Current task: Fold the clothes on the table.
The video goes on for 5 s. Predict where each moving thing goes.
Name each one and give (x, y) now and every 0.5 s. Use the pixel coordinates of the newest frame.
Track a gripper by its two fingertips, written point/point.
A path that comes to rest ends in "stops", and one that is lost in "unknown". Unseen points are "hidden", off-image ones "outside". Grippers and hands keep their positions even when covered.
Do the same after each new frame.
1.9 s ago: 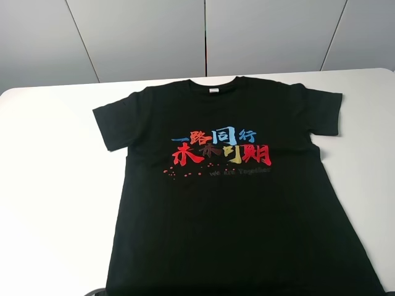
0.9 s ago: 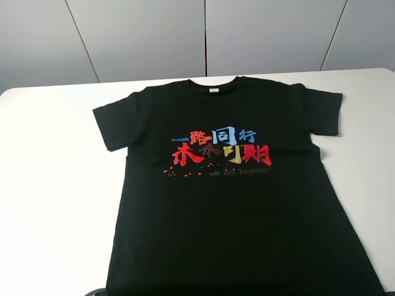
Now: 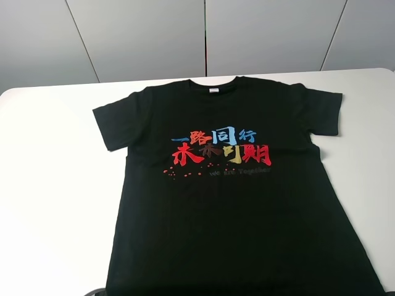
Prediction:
left gripper: outside outside outside outside outside (37, 106)/(41, 95) (41, 107)/(55, 92) (41, 107)/(63, 89) (33, 107)/(59, 88) (41, 112)/(66, 93) (90, 132)/(102, 119)
right gripper: outside outside outside outside outside (342, 93)/(344, 88) (360, 103)/(359, 96) (361, 111)/(357, 101) (341, 113)/(336, 99) (324, 117)/(319, 100) (314, 126)/(312, 110)

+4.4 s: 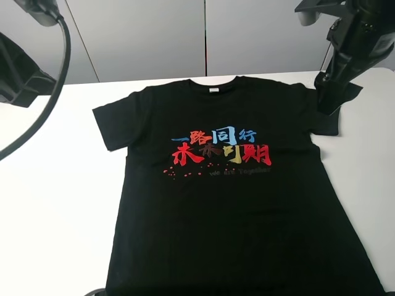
left gripper: (28, 107)/(56, 86) (76, 126)/(92, 112) (103, 155)/(113, 141) (119, 169)/(126, 155) (127, 174)/(132, 159) (130, 176)/(134, 162) (129, 176)/(133, 164) (129, 174)/(132, 167) stops
right gripper: (327, 115)/(321, 97) (317, 124)/(314, 107) (317, 131)/(316, 116) (317, 135)/(318, 121) (311, 132)/(313, 119) (304, 128)/(307, 115) (299, 125)/(303, 113) (295, 124)/(300, 112) (301, 139)/(304, 126) (309, 158)/(310, 144) (311, 161)/(312, 149)

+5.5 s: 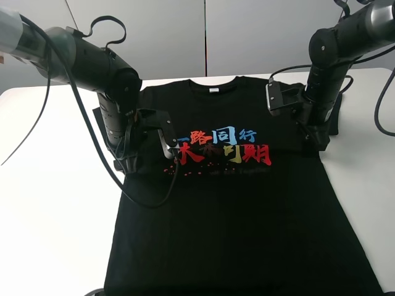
black printed T-shirt: (231, 191) (231, 191) (230, 190) (229, 189) (227, 143) (226, 86) (228, 63) (228, 85) (223, 137) (220, 133) (220, 119)
left gripper: (129, 173)/(131, 169) (129, 173)/(131, 169) (130, 172)/(132, 168) (131, 170)/(133, 166) (132, 114)/(135, 111) (134, 45)/(137, 43) (127, 24)/(131, 22) (117, 59)/(121, 57) (114, 132)/(118, 130) (110, 134)/(114, 132) (120, 121)/(123, 118)
right gripper: (310, 157)/(312, 149) (310, 155)/(311, 152) (311, 153)/(313, 150) (313, 151)/(314, 148) (318, 101)/(320, 99) (324, 39)/(327, 37) (326, 17)/(329, 16) (321, 58)/(325, 58) (312, 149)/(316, 147) (313, 142)/(316, 141) (311, 116)/(314, 115)

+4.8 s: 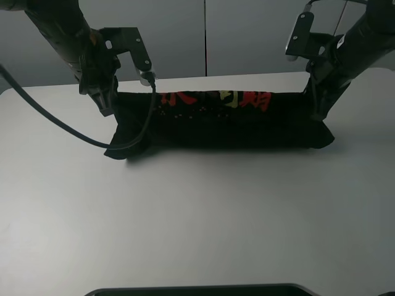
black printed T-shirt: (217, 121) (223, 117) (222, 119) (223, 117) (223, 115) (223, 115) (224, 115) (225, 115) (226, 115) (247, 112) (256, 106)
left gripper: (109, 115)/(113, 113) (130, 126)/(134, 124) (133, 135)/(137, 133) (134, 139)/(139, 134) (132, 129)/(138, 118) (128, 95)/(138, 87) (127, 104)/(138, 92) (130, 104)/(140, 91) (130, 104)/(140, 91) (122, 85)/(130, 72) (114, 64)/(118, 48)
right gripper: (315, 120)/(318, 119) (307, 112)/(311, 111) (296, 116)/(299, 114) (290, 108)/(289, 102) (289, 88)/(286, 77) (308, 87)/(306, 77) (302, 100)/(300, 89) (294, 107)/(294, 99) (294, 105)/(294, 101) (312, 89)/(312, 84) (321, 69)/(320, 65)

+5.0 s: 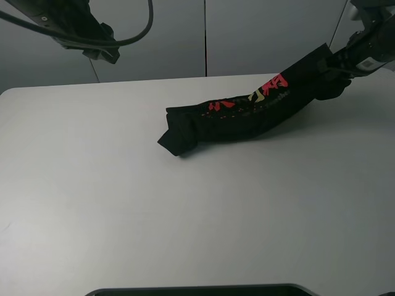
black printed T-shirt: (256, 106) (272, 92) (279, 85) (256, 93) (239, 106) (230, 119) (226, 122) (225, 124) (222, 126) stops
right gripper: (321, 69)/(320, 65) (337, 40)/(336, 36) (338, 28)/(337, 24) (295, 36)/(294, 32) (262, 59)/(261, 54) (238, 87)/(237, 83) (221, 100)/(219, 95) (215, 105)/(213, 101) (186, 122)/(185, 117) (174, 127)/(174, 112) (198, 125)/(195, 107)

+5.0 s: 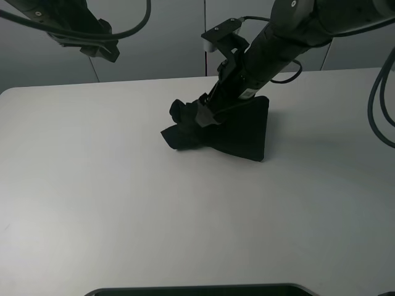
left gripper: (114, 62)/(117, 44) (114, 62)/(117, 44) (114, 60)/(117, 43) (114, 60)/(117, 43) (106, 51)/(109, 36) (63, 6)/(66, 0) outside outside outside outside outside
right gripper: (200, 125)/(197, 107) (209, 131)/(207, 112) (178, 125)/(180, 107) (156, 135)/(161, 116) (156, 137)/(162, 115) (218, 89)/(215, 67) (343, 15)/(336, 4) outside outside outside outside

